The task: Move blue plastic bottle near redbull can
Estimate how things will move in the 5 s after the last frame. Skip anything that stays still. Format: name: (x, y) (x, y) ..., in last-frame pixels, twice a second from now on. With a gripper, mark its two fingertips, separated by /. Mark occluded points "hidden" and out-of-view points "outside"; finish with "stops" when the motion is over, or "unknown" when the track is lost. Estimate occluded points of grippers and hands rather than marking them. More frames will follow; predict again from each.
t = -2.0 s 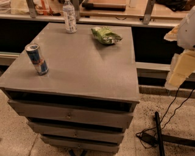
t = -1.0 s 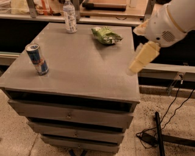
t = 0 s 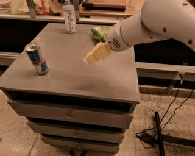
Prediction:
robot gripper: (85, 61)/(103, 32) (84, 58)/(102, 33) (83, 61)/(101, 37) (81, 54)/(97, 34) (76, 48)/(92, 29) (70, 41)/(86, 25) (69, 38)/(84, 23) (68, 34)/(81, 21) (66, 32)/(78, 19) (63, 30)/(75, 18) (62, 30)/(73, 18)

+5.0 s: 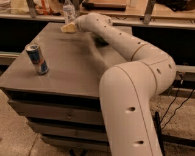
clear plastic water bottle: (70, 16) (70, 16) (69, 16) (69, 15) (69, 14) (71, 14) (74, 19) (77, 24) (77, 30) (72, 37) (64, 43)
robot gripper: (62, 30)/(73, 18) (60, 30)/(70, 18) (62, 28)/(69, 19) (65, 26)/(69, 20) (65, 25)/(70, 19) (67, 26)/(72, 20) (70, 34)/(76, 27) (73, 40)/(78, 32) (73, 47)/(79, 38) (70, 55)/(75, 45) (63, 61)/(68, 51)

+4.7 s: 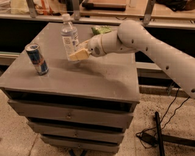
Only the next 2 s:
clear plastic water bottle: (71, 40) (61, 45) (54, 48) (51, 50) (52, 50)
robot gripper: (69, 58)/(74, 48) (60, 62)/(65, 52) (53, 66)/(59, 55) (49, 68)/(56, 57) (50, 68)/(57, 57)

